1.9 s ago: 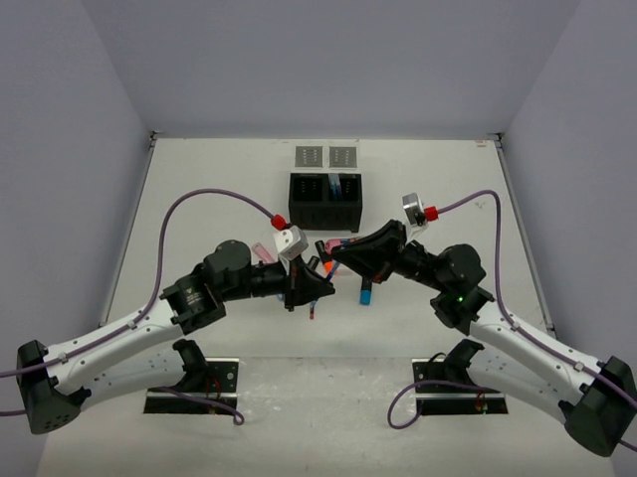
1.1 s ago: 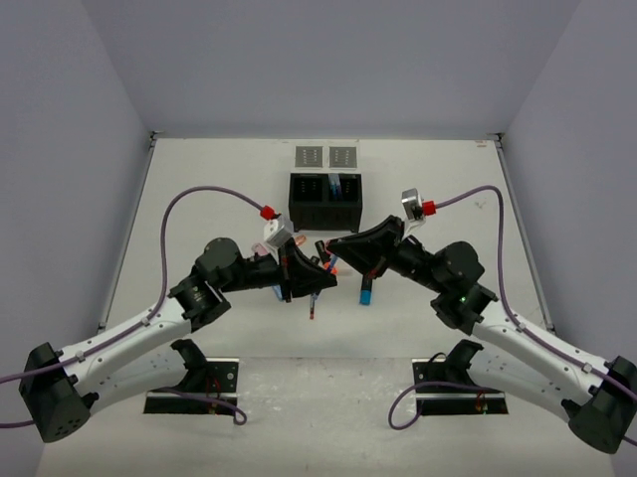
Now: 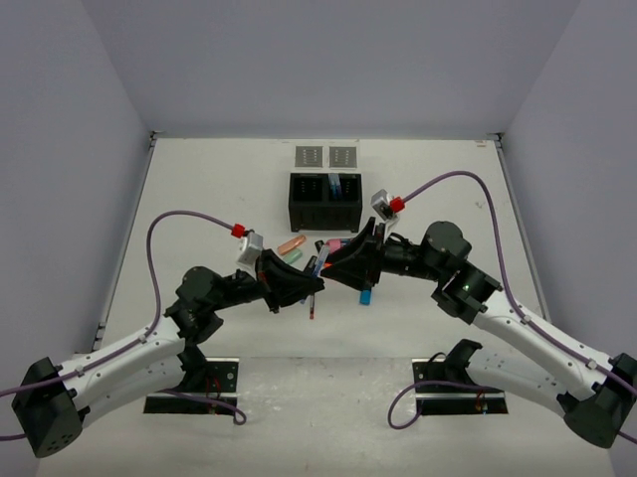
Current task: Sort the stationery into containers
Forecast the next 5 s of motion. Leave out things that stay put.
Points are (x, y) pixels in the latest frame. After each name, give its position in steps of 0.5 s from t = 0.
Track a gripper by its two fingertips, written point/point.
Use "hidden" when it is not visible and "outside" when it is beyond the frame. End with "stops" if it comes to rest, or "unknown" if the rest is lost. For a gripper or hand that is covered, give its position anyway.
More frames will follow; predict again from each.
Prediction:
blue pen: (315, 274) (316, 271) (318, 269) (320, 268) (326, 272) (329, 276) (336, 267) (346, 189) stops
robot's left gripper: (323, 282)/(323, 283) (325, 278)/(325, 279) (328, 275)/(328, 277) (329, 274)/(329, 276) (342, 277)/(343, 279) (336, 280)/(337, 282) (325, 237)/(342, 262) (273, 238)/(304, 244) (266, 245)/(298, 251) (267, 249)/(299, 254) (294, 272)/(324, 277)
robot's right gripper: (322, 270)/(326, 258) (322, 252)/(327, 240) (321, 244)/(324, 238) (323, 241)/(324, 238) (317, 253)/(317, 251) (319, 256)/(320, 254) (332, 239)/(334, 237) (350, 155)/(353, 154) (344, 154)/(347, 153) (344, 164)/(361, 161) (374, 203)/(388, 201)

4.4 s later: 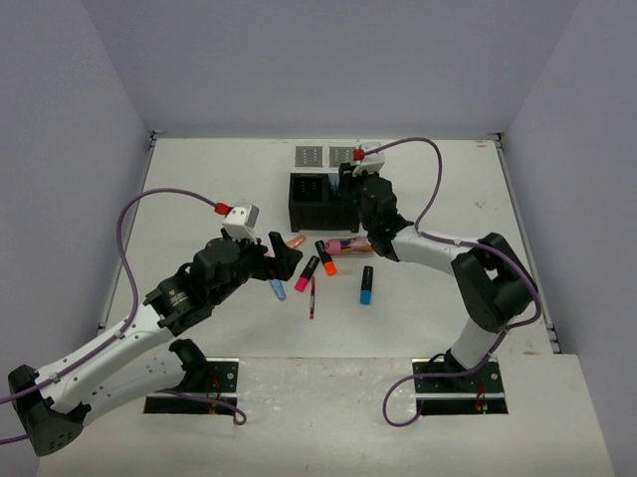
red pen: (313, 298) (313, 298) (313, 298) (313, 295) (313, 292) (308, 270) (264, 260) (239, 256) (240, 257) stops
clear pen cap: (343, 271) (343, 271) (343, 271) (343, 271) (343, 271) (343, 271) (343, 271) (343, 271) (344, 280) stops
robot's left gripper: (268, 247)/(300, 253) (284, 266)/(316, 269) (304, 290)/(315, 292) (305, 297)/(312, 299) (311, 298)/(311, 298) (307, 270)/(307, 270) (257, 251)/(257, 251) (240, 257)/(240, 257) (240, 258)/(241, 258) stops
robot's right gripper: (341, 168)/(356, 166) (371, 185)/(387, 182) (384, 246)/(396, 244) (381, 251)/(392, 249) (380, 252)/(390, 250) (359, 270)/(373, 261) (346, 264)/(350, 256) (344, 270)/(347, 262) (343, 268)/(347, 261) (338, 278)/(345, 273) (340, 282)/(347, 278)

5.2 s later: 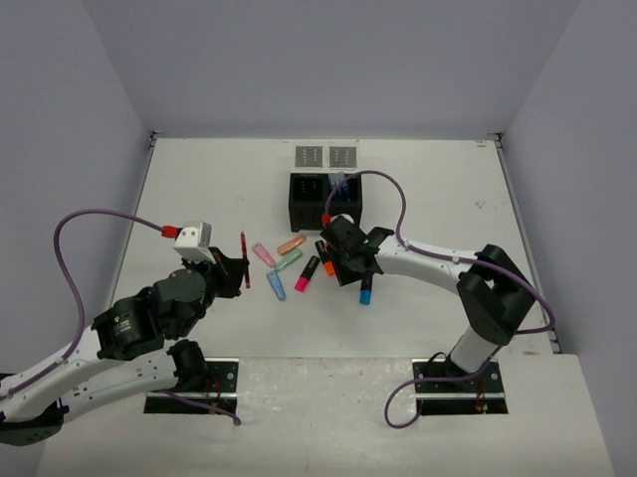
red pen: (245, 259) (246, 263) (247, 267) (246, 268) (247, 269) (248, 270) stops
robot's left gripper: (246, 260)/(246, 260) (248, 266)/(248, 266) (248, 268)/(248, 268) (247, 268)/(247, 268) (248, 270)/(248, 270) (250, 271)/(250, 271) stops
robot's right gripper: (343, 281)/(352, 277) (337, 280)/(351, 279) (344, 277)/(361, 282) (342, 279)/(356, 289) (336, 280)/(350, 291) (340, 282)/(354, 292) (340, 278)/(354, 289) (340, 279)/(352, 288) (345, 282)/(347, 284) (345, 283)/(347, 284) (328, 301)/(330, 299)

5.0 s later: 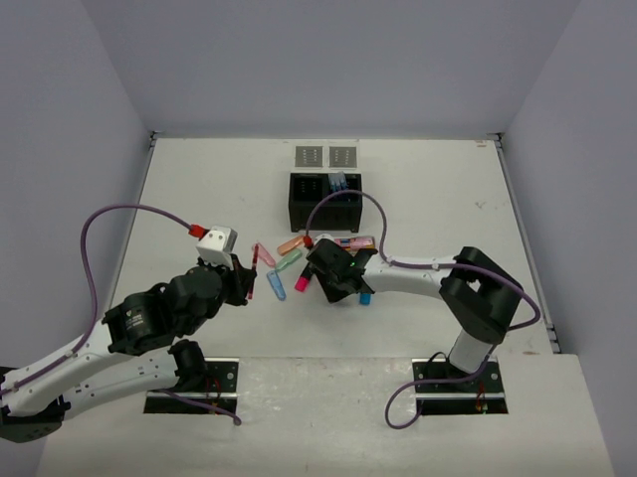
red pen: (253, 271) (252, 271) (252, 271) (252, 271) (252, 271) (252, 271) (253, 272) (255, 272) (269, 275) (288, 279) (321, 289)
clear pen cap: hidden hidden hidden hidden (338, 306) hidden hidden hidden hidden hidden (358, 215)
robot's left gripper: (254, 272)/(255, 272) (253, 271)/(254, 271) (254, 272)/(254, 272) (254, 272)/(254, 272) (254, 271)/(254, 271) (255, 272)/(256, 272) (254, 272)/(255, 272) (255, 273)/(256, 273) (256, 273)/(257, 273) (261, 274)/(261, 274) (319, 289)/(319, 289)
robot's right gripper: (331, 296)/(333, 294) (325, 302)/(326, 299) (335, 309)/(336, 302) (326, 299)/(335, 264) (358, 271)/(387, 295) (348, 289)/(361, 305) (333, 294)/(344, 307) (336, 304)/(345, 314) (339, 307)/(343, 313) (364, 286)/(365, 287) (361, 213)/(361, 213)

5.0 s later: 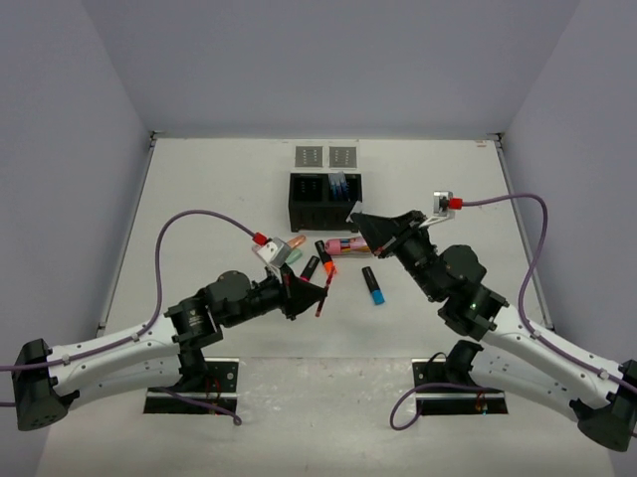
red pen: (325, 291) (330, 281) (327, 275) (327, 275) (327, 276) (324, 276) (325, 273) (327, 271) (327, 266) stops
clear pen cap: (354, 212) (337, 230) (337, 234) (334, 235) (331, 241) (329, 245) (329, 246) (331, 244) (331, 238) stops
robot's left gripper: (325, 290)/(325, 291) (331, 282)/(332, 283) (328, 277)/(328, 277) (328, 277)/(328, 277) (328, 278)/(328, 278) (325, 277)/(325, 278) (325, 275)/(326, 276) (326, 273)/(327, 274) (326, 270)/(327, 271) (329, 269)/(332, 277) (335, 273)/(336, 275)
robot's right gripper: (355, 213)/(356, 213) (336, 232)/(336, 232) (337, 236)/(337, 236) (334, 238)/(334, 237) (331, 244)/(331, 244) (329, 249)/(329, 249) (326, 256)/(329, 251) (320, 261)/(323, 256) (322, 258)/(322, 256) (325, 250)/(325, 248) (319, 257)/(319, 255)

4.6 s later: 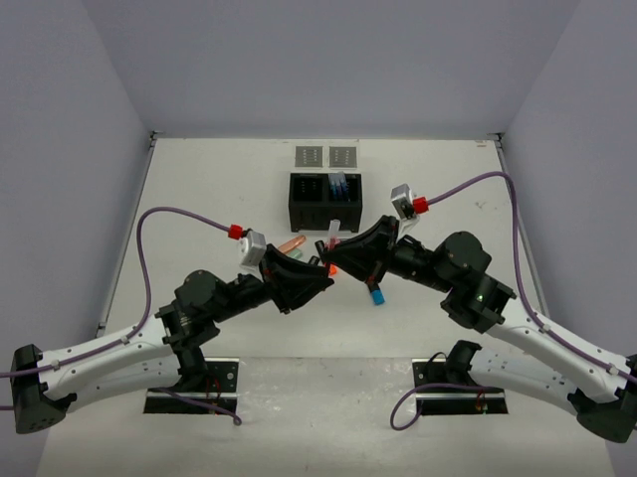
red pen: (328, 260) (327, 263) (326, 265) (327, 268) (330, 269) (332, 269) (333, 265) (332, 267) (331, 271) (332, 267) (340, 240)
clear pen cap: (332, 232) (331, 235) (329, 238) (331, 241) hidden hidden hidden hidden hidden (341, 244) (349, 218)
robot's left gripper: (329, 269)/(333, 278) (335, 273)/(336, 275) (336, 274)/(336, 276) (337, 277)/(337, 279) (340, 279)/(341, 281) (340, 280)/(341, 282) (341, 272)/(342, 274) (342, 272)/(343, 274) (340, 287)/(340, 290) (337, 279)/(338, 281) (325, 243)/(347, 269)
robot's right gripper: (323, 252)/(323, 250) (319, 256)/(320, 254) (321, 263)/(329, 240) (328, 240)/(337, 220) (325, 237)/(328, 230) (324, 240)/(325, 238) (325, 237)/(326, 235) (323, 231)/(324, 229) (317, 238)/(324, 227) (321, 253)/(324, 248) (333, 224)/(335, 222)

